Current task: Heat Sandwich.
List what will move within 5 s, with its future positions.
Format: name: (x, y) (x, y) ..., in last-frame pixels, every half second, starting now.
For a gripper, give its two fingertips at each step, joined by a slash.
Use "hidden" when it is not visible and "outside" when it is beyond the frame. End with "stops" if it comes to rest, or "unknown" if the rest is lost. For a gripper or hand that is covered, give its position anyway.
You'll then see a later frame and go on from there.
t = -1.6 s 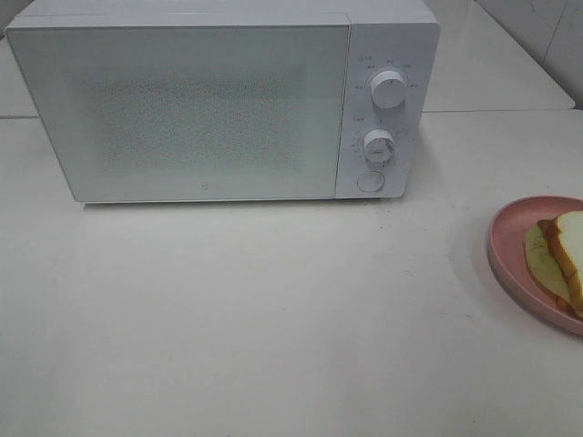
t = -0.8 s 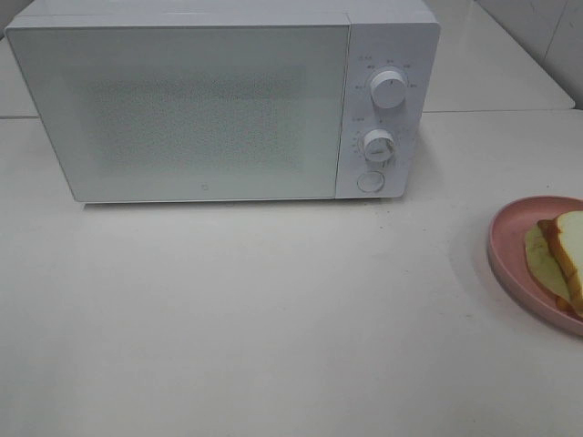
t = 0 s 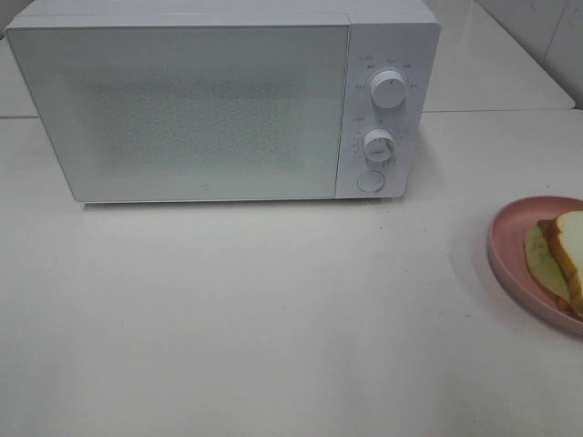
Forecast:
black robot gripper: outside outside (562, 130)/(568, 121) (523, 126)/(530, 116) (464, 139)/(472, 129) (420, 158)/(428, 149) (404, 180)/(412, 173) (387, 202)/(396, 196) (391, 210)/(398, 206) (415, 217)/(416, 208) (409, 209)/(409, 199)

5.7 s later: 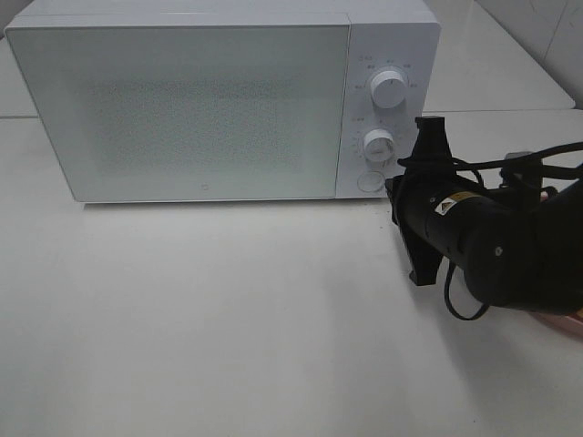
white microwave door: (193, 115) (193, 115) (193, 115) (193, 115) (191, 120) (160, 158) (123, 192) (102, 206) stops
black robot gripper: (390, 191)/(390, 183) (375, 192)/(375, 185) (372, 188)/(372, 181) (372, 184)/(372, 177) (369, 184)/(369, 177) (367, 184)/(367, 177) (367, 184)/(367, 177) (367, 184)/(367, 177) (370, 182)/(370, 175) (366, 196)/(364, 188) (363, 223)/(372, 213)

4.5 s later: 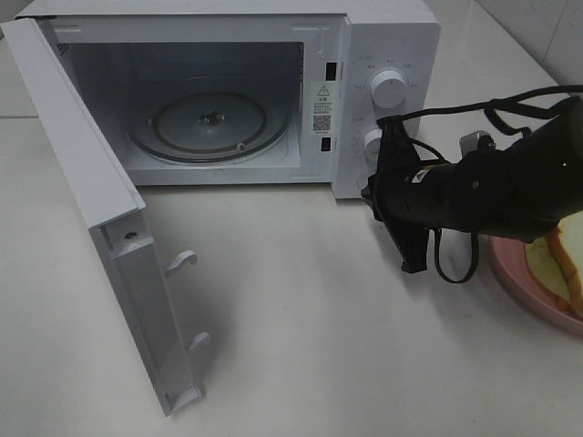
black robot gripper: (366, 196)/(364, 188) (363, 223)/(372, 213) (361, 250)/(379, 239) (403, 250)/(450, 234) (445, 250)/(521, 229) (479, 255)/(566, 231) (479, 273)/(560, 249) (468, 297)/(540, 271) (470, 304)/(529, 281) (496, 296)/(510, 285) (512, 297)/(524, 286)

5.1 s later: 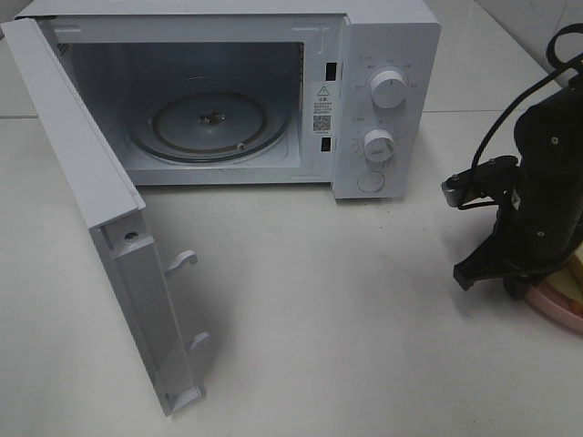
pink plate: (581, 266) (581, 258) (581, 253) (581, 252) (570, 259) (538, 265) (504, 270) (465, 260) (409, 251) (354, 244) (339, 238)
sandwich: (581, 258) (581, 250) hidden hidden hidden (544, 246) (517, 245) (478, 233) (418, 225) (358, 220) (342, 215)
black robot gripper: (516, 298)/(527, 286) (541, 296)/(551, 283) (555, 294)/(564, 281) (566, 292)/(574, 280) (562, 291)/(569, 278) (541, 291)/(547, 275) (519, 283)/(527, 262) (491, 268)/(501, 245) (451, 268)/(459, 246) (412, 270)/(418, 251) (403, 265)/(410, 246)

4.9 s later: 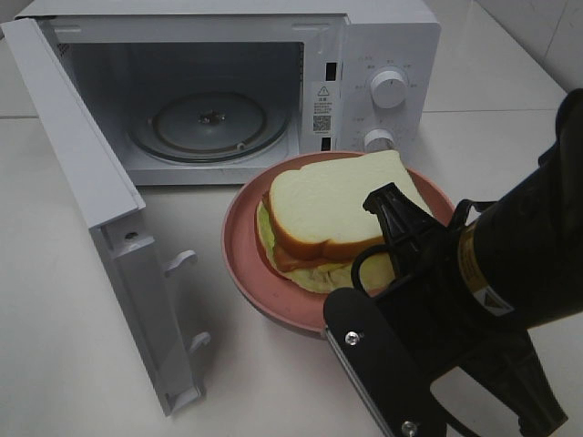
pink plate: (339, 241) (342, 227) (340, 225) (305, 199) (256, 192) (226, 178) (209, 160) (192, 141) (187, 127) (197, 122) (205, 122)
sandwich: (343, 218) (338, 204) (334, 201) (301, 177) (254, 171) (226, 159) (210, 142) (197, 124) (194, 112) (203, 107) (211, 108)
black robot gripper: (401, 269)/(407, 249) (413, 250)/(419, 232) (414, 246)/(420, 228) (375, 220)/(382, 203) (321, 208)/(326, 192) (285, 192)/(291, 177) (263, 174)/(269, 160) (242, 155)/(246, 142) (229, 144)/(234, 131) (231, 141)/(235, 128) (234, 141)/(238, 129)

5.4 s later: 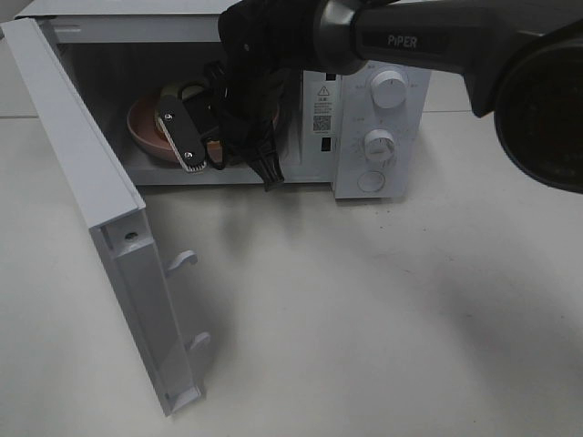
black robot gripper: (233, 146)/(235, 131) (234, 160)/(228, 107) (230, 164)/(226, 95) (236, 172)/(237, 80) (257, 188)/(264, 68) (291, 206)/(314, 64) (324, 221)/(387, 65) (399, 270)/(481, 127) (498, 327)/(556, 245) (570, 361)/(581, 351) outside

